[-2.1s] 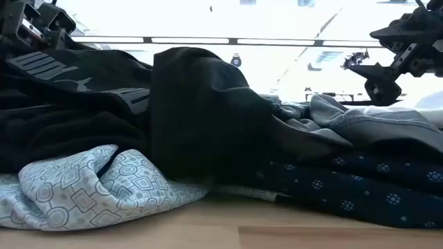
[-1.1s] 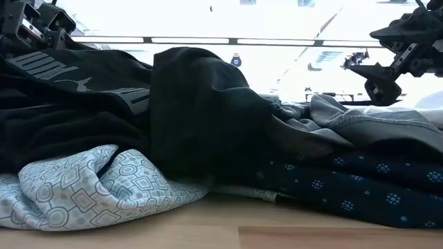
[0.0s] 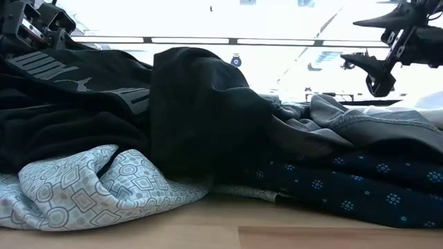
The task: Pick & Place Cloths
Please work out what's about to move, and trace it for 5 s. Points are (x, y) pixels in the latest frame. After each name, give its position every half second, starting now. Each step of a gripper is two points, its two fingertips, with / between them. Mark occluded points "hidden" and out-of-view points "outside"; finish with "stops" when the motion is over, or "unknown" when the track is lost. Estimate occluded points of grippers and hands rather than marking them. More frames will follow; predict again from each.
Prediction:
robot's right gripper: (351, 27)/(340, 57) outside/(344, 28) (338, 10)/(329, 37) outside/(286, 12) (251, 46)/(251, 56) (238, 90)/(238, 98) (238, 114)/(239, 118) (236, 131)/(237, 133) (225, 102)/(226, 103) (233, 101)/(233, 103) (233, 112)/(233, 115)

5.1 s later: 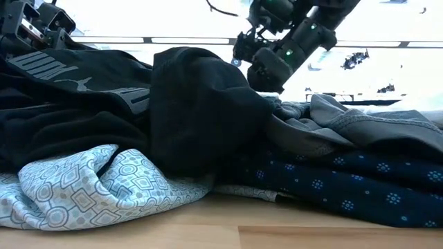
robot's right gripper: (232, 116)/(232, 119) (233, 125)/(234, 126) (222, 106)/(222, 106) (211, 63)/(211, 63) (232, 82)/(232, 83) (234, 114)/(234, 114) (230, 121)/(231, 121) (224, 102)/(233, 108) (258, 97)/(263, 102) (271, 119)/(269, 120) (267, 129)/(266, 129)

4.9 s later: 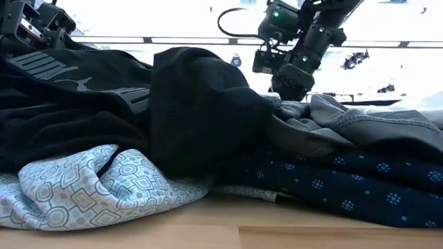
grey cloth: hidden hidden hidden hidden hidden hidden (235, 83) (218, 62) (219, 59) hidden hidden
robot's right gripper: (266, 127)/(264, 127) (267, 131)/(266, 130) (251, 115)/(247, 113) (256, 119)/(251, 116) (255, 139)/(251, 133) (249, 130)/(249, 130) (213, 63)/(213, 62) (214, 35)/(214, 35) (222, 39)/(222, 39) (219, 53)/(219, 53) (225, 92)/(225, 92)

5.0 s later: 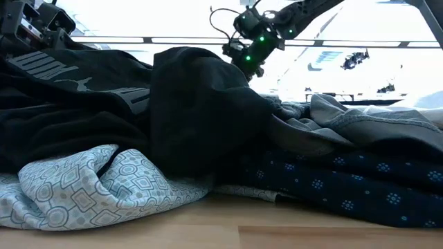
robot's right gripper: (225, 92)/(225, 92) (222, 110)/(222, 110) (221, 123)/(221, 123) (215, 114)/(225, 119) (225, 91)/(232, 95) (240, 107)/(240, 107) (230, 117)/(230, 117) (223, 125)/(223, 125) (212, 114)/(212, 114) (263, 100)/(263, 100) (268, 113)/(268, 113)

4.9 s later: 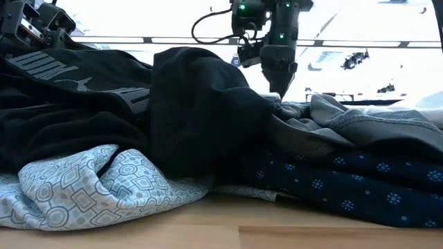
small black cloth: hidden hidden hidden hidden hidden hidden (207, 61) (232, 70) (236, 82) hidden hidden
robot's right gripper: (274, 110)/(274, 110) (244, 118)/(242, 118) (225, 122)/(218, 121) (217, 131)/(212, 129) (216, 126)/(216, 126) (200, 79)/(200, 79) (204, 39)/(204, 39) (228, 42)/(228, 42) (233, 57)/(233, 57) (223, 80)/(223, 80) (213, 109)/(213, 109)

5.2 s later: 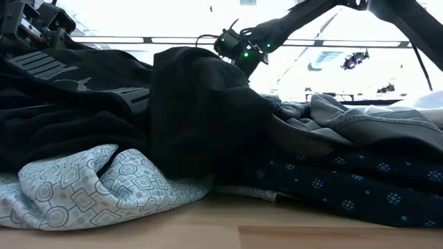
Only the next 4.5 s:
robot's right gripper: (211, 114)/(211, 114) (212, 127)/(212, 127) (203, 119)/(212, 124) (223, 104)/(232, 108) (237, 114)/(237, 114) (240, 132)/(240, 132) (232, 135)/(232, 135) (228, 141)/(228, 141) (221, 121)/(224, 122) (226, 104)/(232, 111)

